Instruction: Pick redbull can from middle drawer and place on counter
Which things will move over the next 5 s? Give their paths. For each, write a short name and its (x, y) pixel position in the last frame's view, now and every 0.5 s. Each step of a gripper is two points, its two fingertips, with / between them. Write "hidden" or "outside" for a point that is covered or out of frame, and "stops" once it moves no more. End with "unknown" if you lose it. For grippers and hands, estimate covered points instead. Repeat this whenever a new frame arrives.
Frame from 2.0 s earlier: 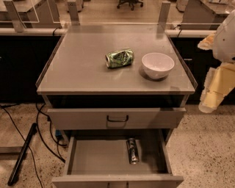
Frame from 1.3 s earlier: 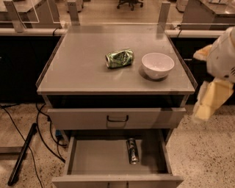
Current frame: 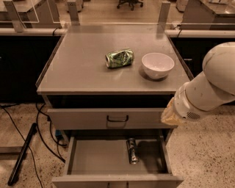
robot gripper with yellow fingers: (164, 113)/(163, 120) (162, 129)/(161, 135) (160, 142)/(159, 148) (157, 152)/(156, 158) (157, 152)/(156, 158) (154, 153)/(152, 158) (151, 153)/(149, 158) (152, 152)/(150, 157) (153, 151)/(151, 155) (150, 153)/(149, 157) (141, 159)/(139, 163)

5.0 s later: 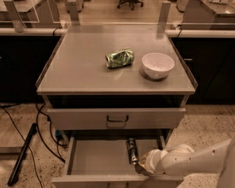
robot gripper with yellow fingers: (141, 159)/(139, 163) (140, 159)/(138, 163) (138, 159)/(136, 163) (140, 156)/(134, 165) (143, 148)/(129, 171) (146, 143)/(126, 174) (146, 143)/(124, 173) (146, 144)/(124, 171) (147, 144)/(124, 171) (148, 145)/(125, 170) (145, 150)/(128, 166)

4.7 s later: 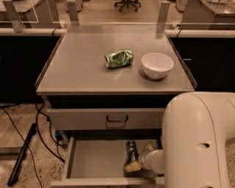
silver and blue Red Bull can: (133, 153) (134, 151) (135, 150) (135, 150) (133, 150) (130, 148) (129, 144) (128, 141) (126, 142) (125, 144) (128, 143)
robot gripper with yellow fingers: (148, 146)/(125, 170) (143, 152)/(130, 164) (142, 153)/(132, 162) (142, 153)/(132, 163) (142, 153)/(133, 162) (141, 152)/(133, 160) (139, 145)/(132, 155) (138, 141)/(131, 151) (136, 142)/(130, 153) (136, 142)/(131, 155) (139, 140)/(135, 153)

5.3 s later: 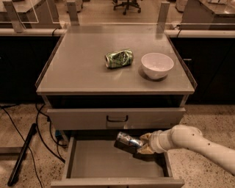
silver and blue Red Bull can: (130, 141) (131, 145) (131, 147) (135, 141) (137, 134) (139, 127) (140, 117) (135, 101) (134, 96) (127, 90) (120, 85)
robot gripper with yellow fingers: (141, 138)/(138, 151) (142, 141)/(139, 155) (142, 142)/(140, 157) (145, 135)/(146, 151) (148, 127)/(150, 143) (149, 120)/(152, 137) (151, 111)/(153, 128) (147, 93)/(150, 111) (146, 87)/(149, 105) (139, 82)/(142, 100) (134, 76)/(136, 94)

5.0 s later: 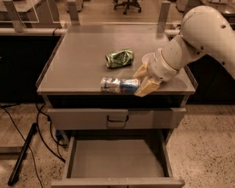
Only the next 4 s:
silver and blue Red Bull can: (120, 85) (118, 83) (116, 80) (113, 78) (111, 76) (109, 74) (109, 74) (109, 73) (108, 71)
robot gripper with yellow fingers: (134, 76)/(136, 94) (131, 74)/(133, 92) (129, 72)/(130, 89) (126, 70)/(127, 86) (123, 68)/(124, 84) (122, 67)/(122, 82) (122, 67)/(122, 82) (121, 65)/(122, 82) (120, 61)/(121, 83)

